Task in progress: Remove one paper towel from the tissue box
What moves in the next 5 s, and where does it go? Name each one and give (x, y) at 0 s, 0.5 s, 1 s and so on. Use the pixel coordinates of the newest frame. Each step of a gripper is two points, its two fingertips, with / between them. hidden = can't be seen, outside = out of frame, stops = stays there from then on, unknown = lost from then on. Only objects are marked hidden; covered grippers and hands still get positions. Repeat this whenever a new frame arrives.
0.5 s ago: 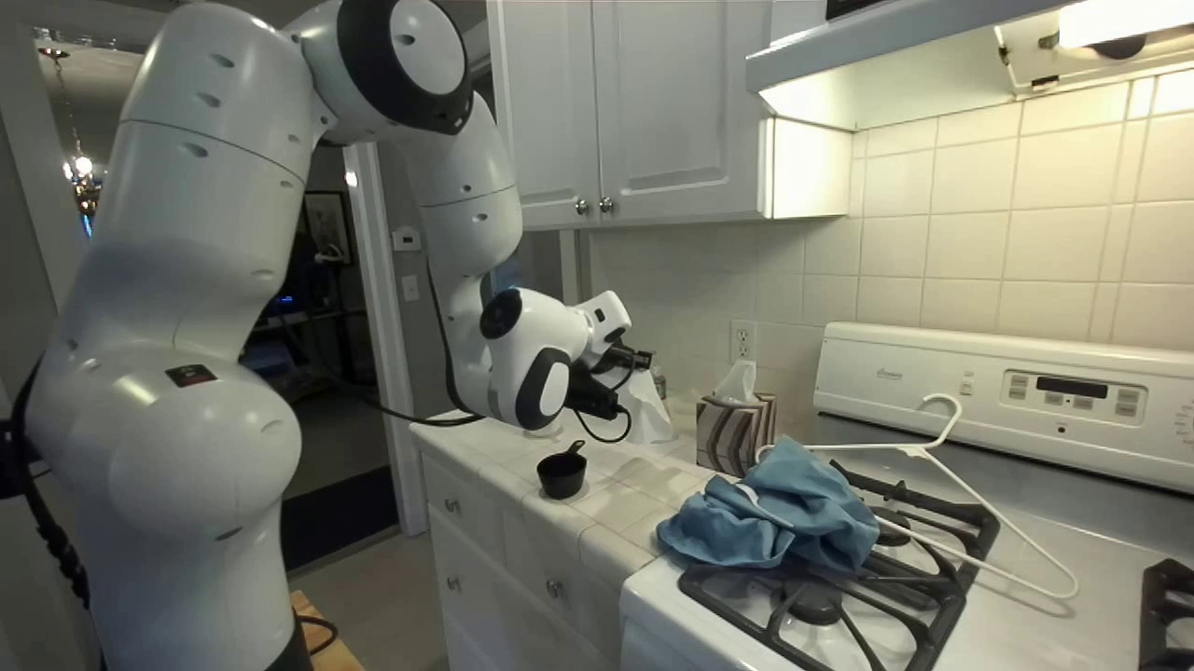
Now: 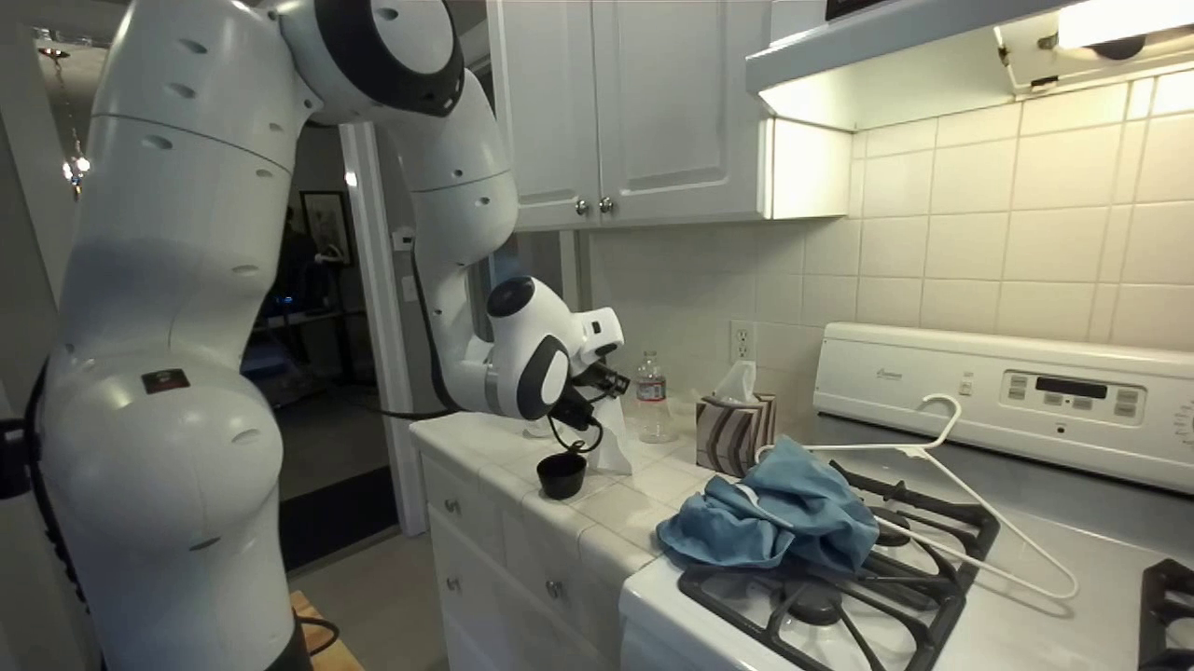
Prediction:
white paper tissue: (608, 432) (603, 425) (598, 418) (590, 411) (579, 423) (543, 461) (548, 468) (530, 470) (544, 442) (575, 433) (599, 444)
gripper: (614, 392)/(613, 392) (609, 389)/(609, 389) (609, 381)/(609, 380) (597, 367)/(596, 367) (572, 381)/(571, 381) (510, 424)/(510, 424) (518, 420)/(517, 420) (519, 418)/(519, 418) (561, 397)/(561, 397) (591, 390)/(591, 389) (599, 399)/(598, 398)

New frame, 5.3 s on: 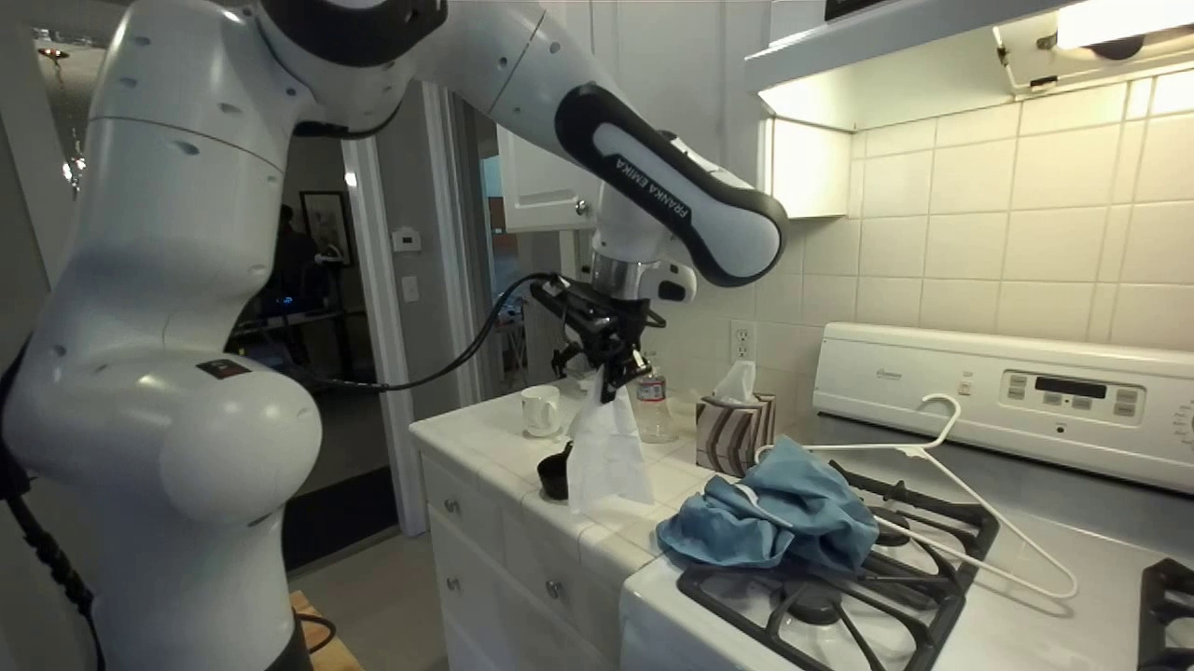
white paper tissue: (608, 451) (613, 451) (603, 444) (614, 439) (661, 421) (684, 414) (681, 425) (676, 440) (666, 456) stops
gripper: (606, 402)/(605, 401) (605, 399)/(605, 399) (592, 404)/(592, 404) (595, 412)/(595, 412) (660, 383)/(659, 383) (686, 377)/(684, 377) (694, 376)/(666, 376) (699, 380)/(653, 374) (666, 399)/(623, 387) (635, 403)/(593, 394) (629, 398)/(587, 389)

